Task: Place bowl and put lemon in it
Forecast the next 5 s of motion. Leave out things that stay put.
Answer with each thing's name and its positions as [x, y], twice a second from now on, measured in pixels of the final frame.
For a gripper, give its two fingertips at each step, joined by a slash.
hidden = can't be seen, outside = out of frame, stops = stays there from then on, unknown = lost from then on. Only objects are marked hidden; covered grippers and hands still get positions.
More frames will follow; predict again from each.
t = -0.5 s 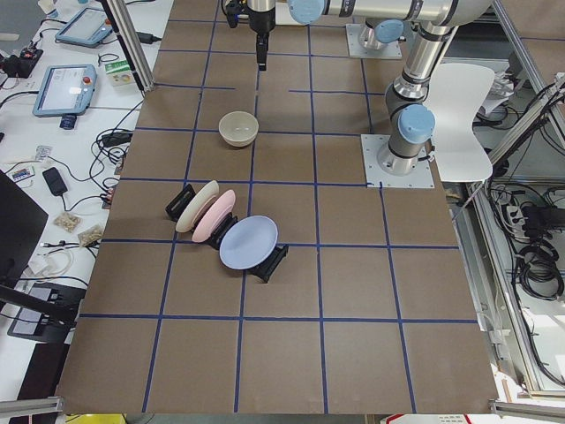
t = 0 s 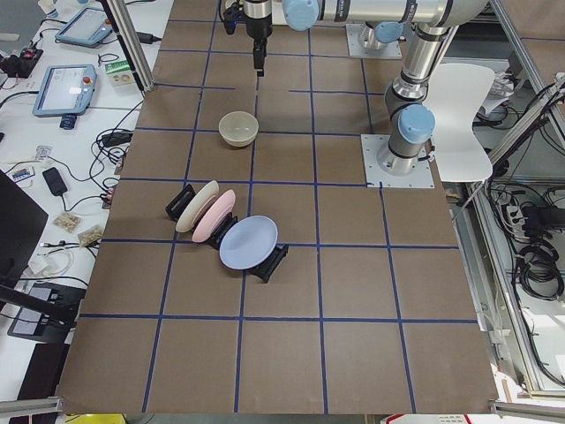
cream bowl: [238, 129] [238, 129] [238, 129] [239, 128] [240, 127] [242, 120] [246, 103] [250, 86] [252, 81] stops
right gripper: [260, 76]/[259, 69] [246, 113]/[241, 107] [232, 146]/[226, 142] [235, 145]/[230, 140] [238, 143]/[234, 139] [241, 135]/[238, 131] [246, 118]/[243, 113] [252, 100]/[249, 95] [246, 92]/[244, 86] [247, 87]/[245, 80] [255, 79]/[252, 72]

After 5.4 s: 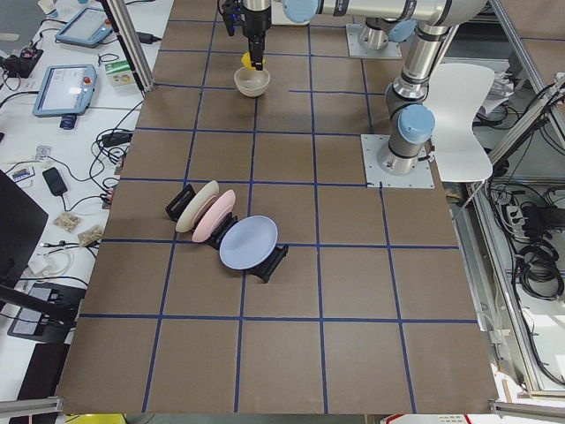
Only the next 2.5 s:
yellow lemon: [252, 60] [252, 67] [252, 75] [252, 82] stops

